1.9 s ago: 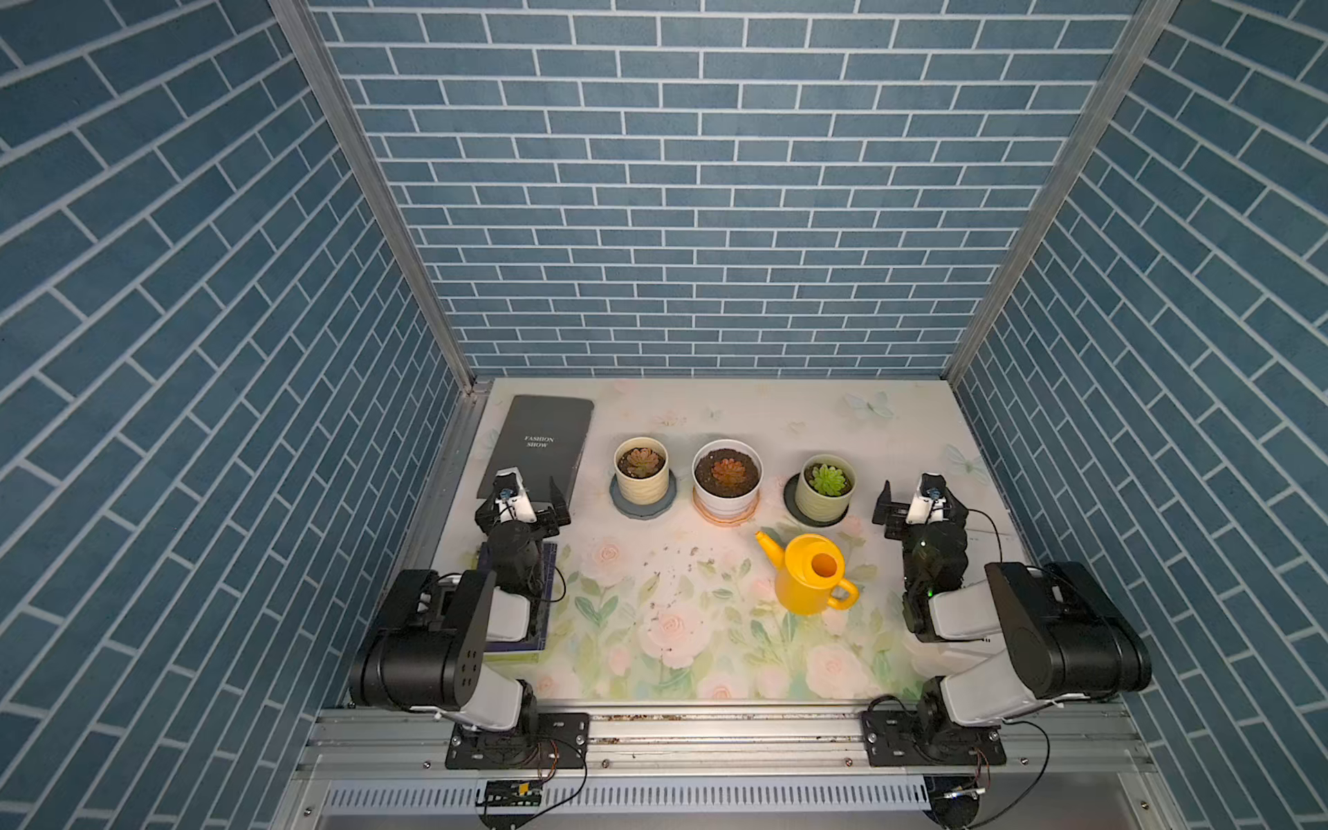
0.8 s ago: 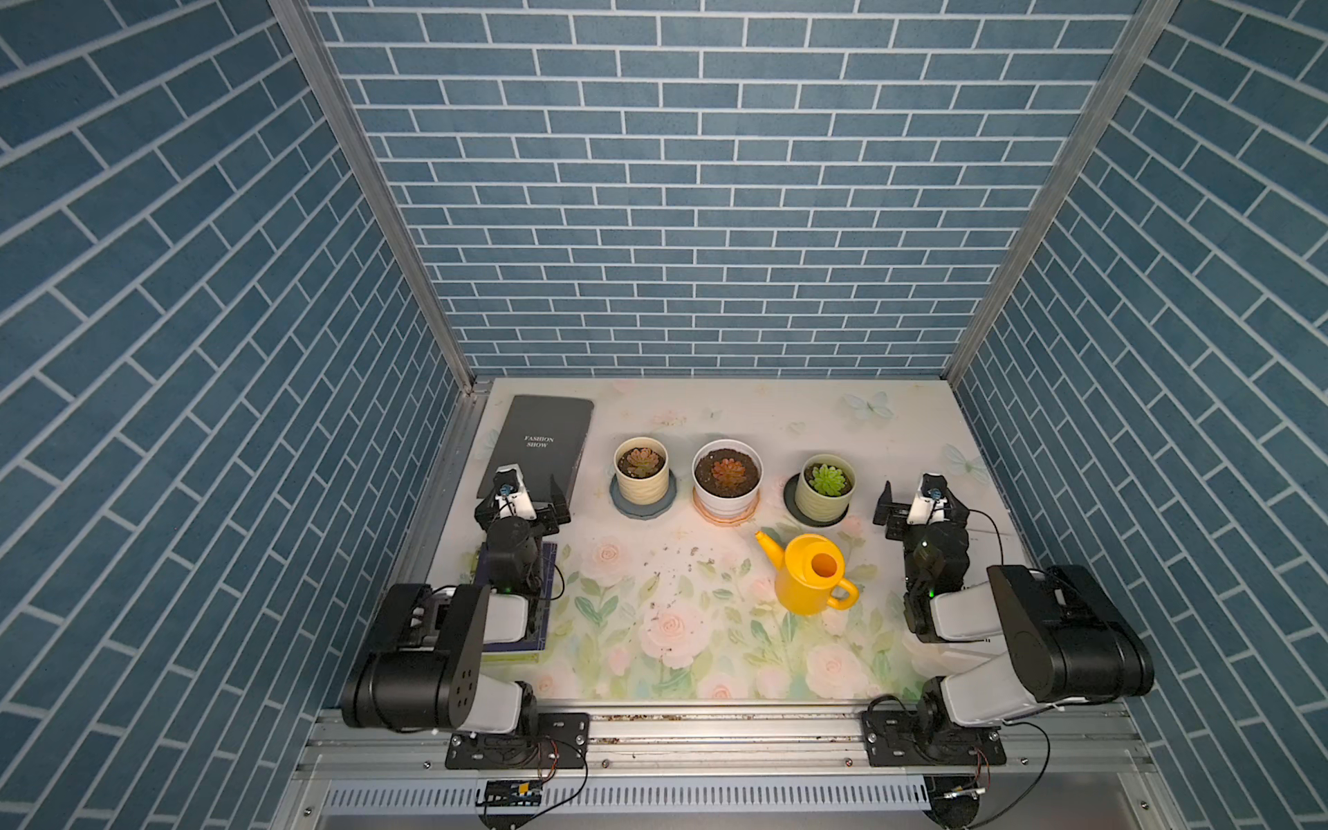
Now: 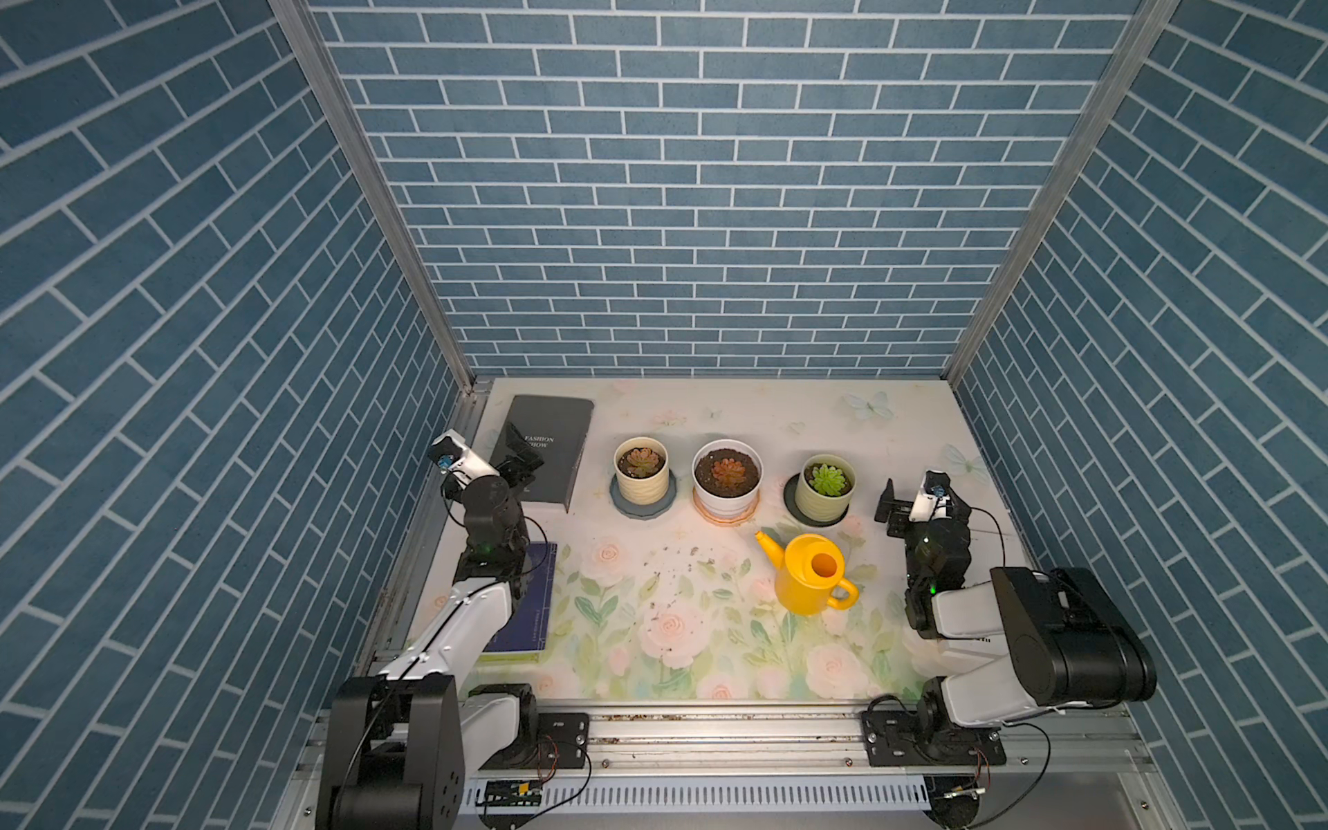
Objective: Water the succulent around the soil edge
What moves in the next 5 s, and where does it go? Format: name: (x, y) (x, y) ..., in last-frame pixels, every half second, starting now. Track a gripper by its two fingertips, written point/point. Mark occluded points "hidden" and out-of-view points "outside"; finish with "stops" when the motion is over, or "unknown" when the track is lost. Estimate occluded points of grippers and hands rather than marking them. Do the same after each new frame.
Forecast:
yellow watering can: (809, 575) (809, 575) (809, 575) (809, 575) (807, 575) (800, 576) (783, 583) stops
left gripper: (465, 438)/(510, 421) (492, 438)/(522, 414) (537, 426)/(556, 403) (582, 425)/(591, 400) (599, 447)/(606, 413) (607, 461)/(613, 421) stops
right gripper: (890, 479)/(946, 481) (888, 480)/(941, 483) (882, 475)/(925, 483) (863, 482)/(892, 494) (824, 524)/(847, 537) (798, 561)/(823, 571) (790, 571)/(811, 580) (796, 602)/(821, 595) stops

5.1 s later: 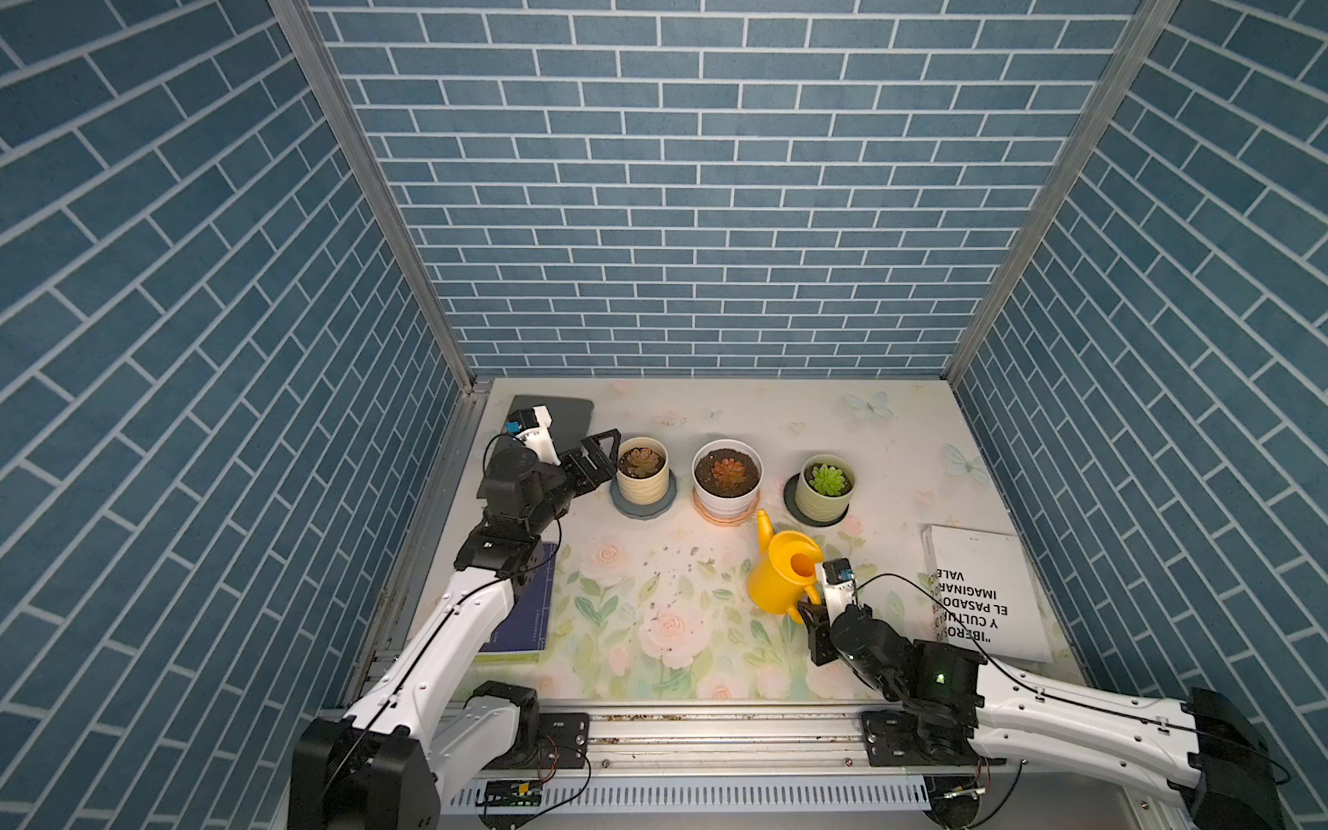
yellow watering can: (784, 571) (757, 574) (695, 568) (666, 535) (670, 527) (670, 524) (678, 522) (694, 519) (694, 522) (672, 525) (676, 531)
right gripper: (801, 604)/(818, 596) (777, 604)/(794, 594) (720, 591)/(734, 578) (691, 551)/(703, 539) (689, 539)/(701, 527) (685, 534)/(699, 522) (689, 531)/(703, 519) (701, 531)/(715, 519) (702, 534)/(717, 522) (689, 539)/(703, 527) (693, 546)/(708, 533)

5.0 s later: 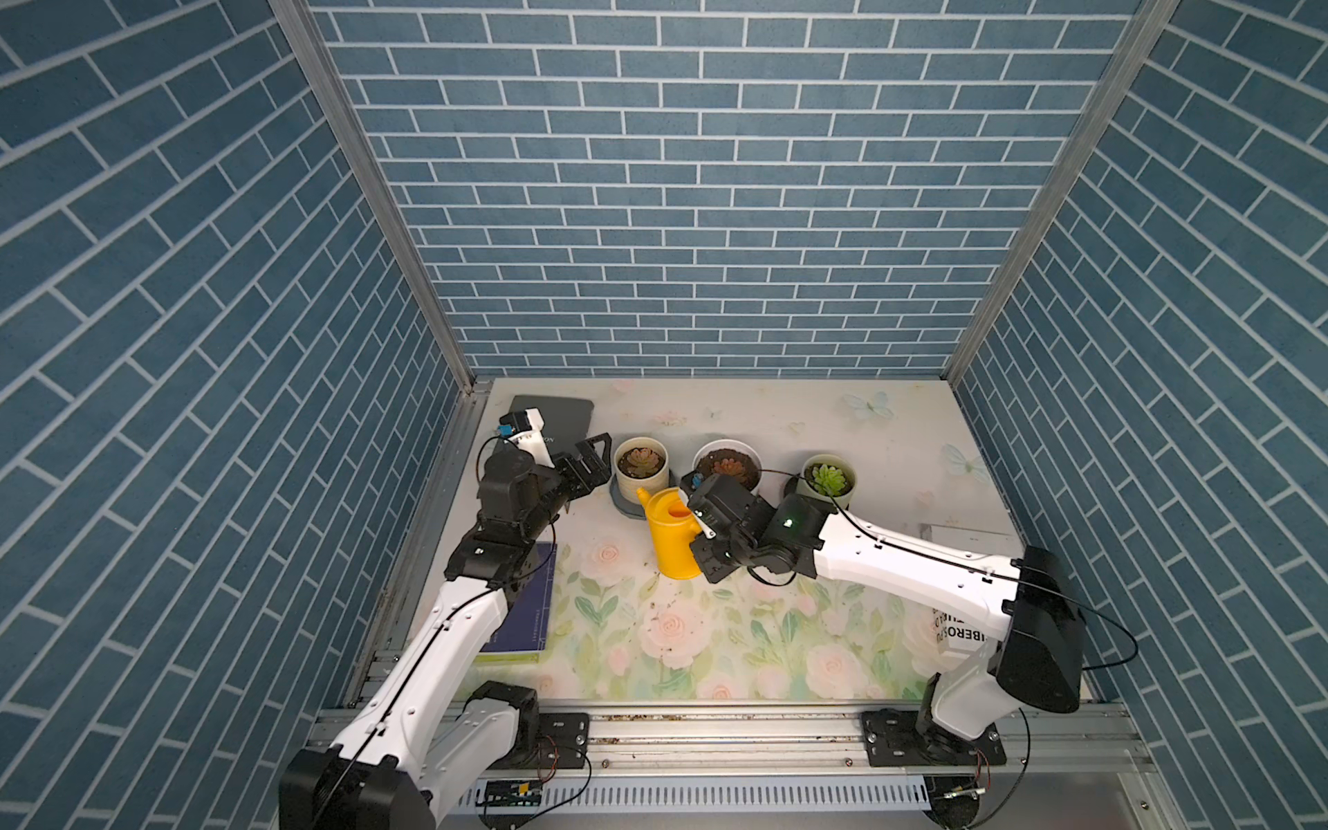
yellow watering can: (676, 531) (712, 527) (738, 538) (760, 543) (783, 547) (794, 538) (778, 541) (747, 539) (763, 539) (804, 546) (821, 544)
right gripper: (693, 546)/(708, 533) (733, 548)/(747, 535) (756, 557)/(770, 545) (778, 562)/(792, 550) (797, 566)/(812, 553) (804, 555)/(819, 542) (793, 562)/(807, 550) (764, 560)/(779, 547) (780, 559)/(795, 547) (821, 564)/(835, 552) (836, 564)/(851, 552)

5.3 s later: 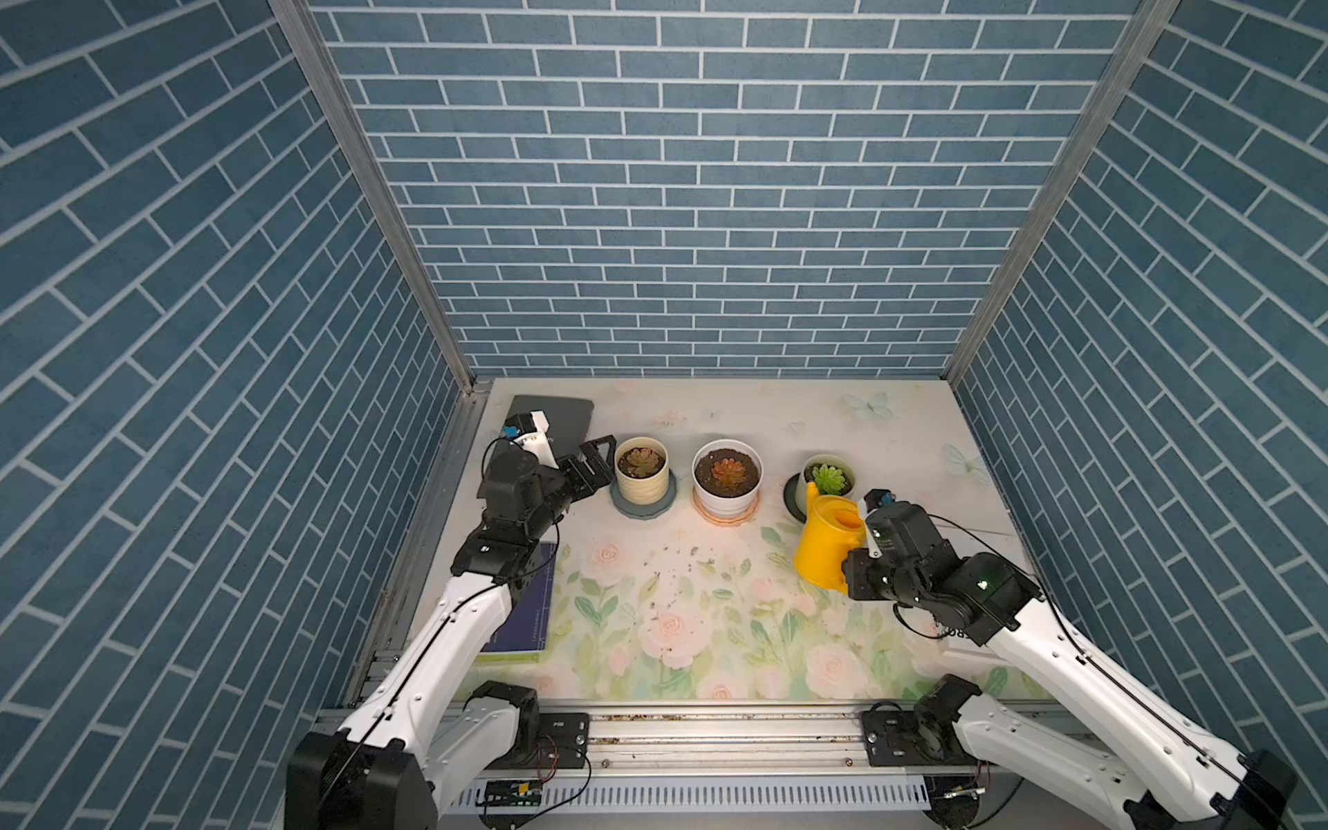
yellow watering can: (830, 544) (842, 547) (855, 550) (844, 546) (832, 544) (820, 544) (804, 538) (786, 539) (769, 540) (754, 538) (757, 538)
right gripper: (844, 564)/(859, 552) (857, 566)/(871, 554) (869, 569)/(884, 556) (859, 569)/(873, 556) (847, 569)/(861, 556) (836, 567)/(850, 554) (821, 560)/(836, 548) (802, 558)/(817, 546) (787, 559)/(801, 547) (774, 556)/(788, 544) (776, 554)/(791, 542)

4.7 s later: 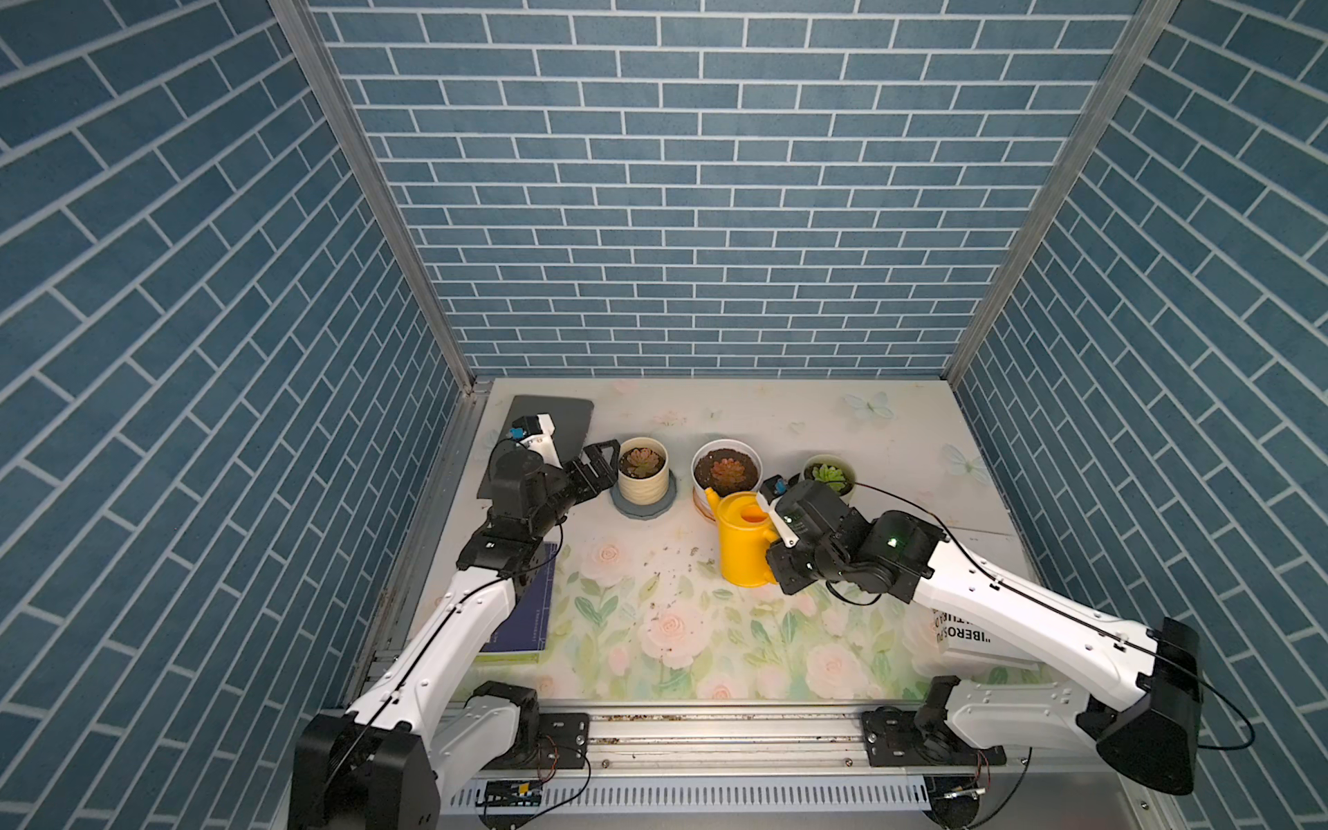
yellow watering can: (747, 537) (766, 538) (781, 539) (731, 533) (681, 529) (657, 520) (658, 508) (670, 519) (681, 513) stops
right gripper: (768, 554)/(782, 542) (784, 555)/(798, 543) (796, 556)/(810, 543) (748, 547)/(762, 535) (697, 537)/(712, 524) (672, 526)/(687, 514) (672, 517)/(687, 504) (683, 525)/(697, 513) (695, 521)/(710, 508) stops

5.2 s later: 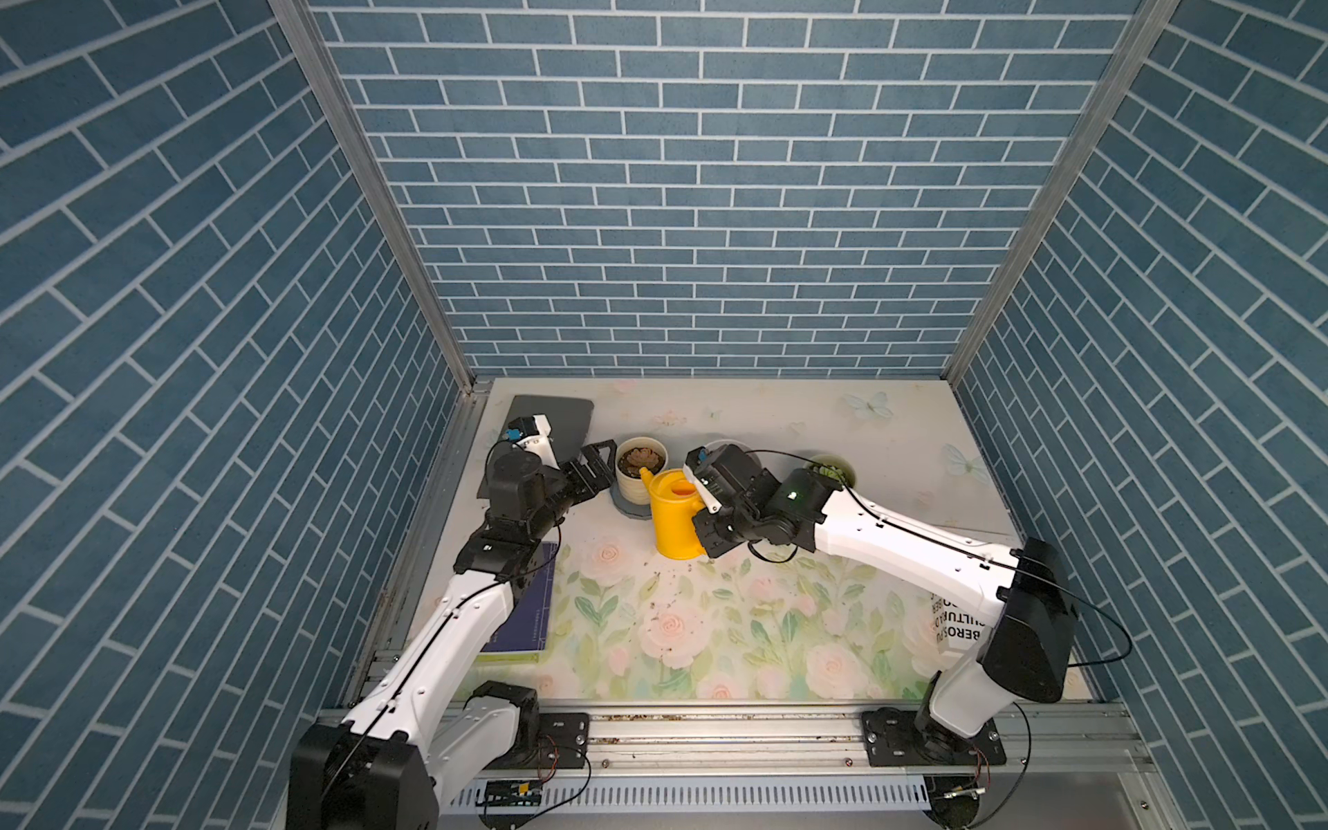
yellow watering can: (678, 515) (715, 524) (753, 539) (773, 545) (791, 544) (765, 549) (755, 556) (785, 554) (818, 547) (832, 554) (836, 560)
right gripper: (695, 521)/(710, 508) (733, 538)/(748, 525) (774, 558)/(789, 546) (791, 562)/(806, 550) (807, 563)/(821, 551) (786, 571)/(801, 559) (775, 578)/(790, 565) (803, 576)/(818, 563) (833, 566)/(848, 554) (848, 570)/(862, 557) (853, 575)/(867, 562)

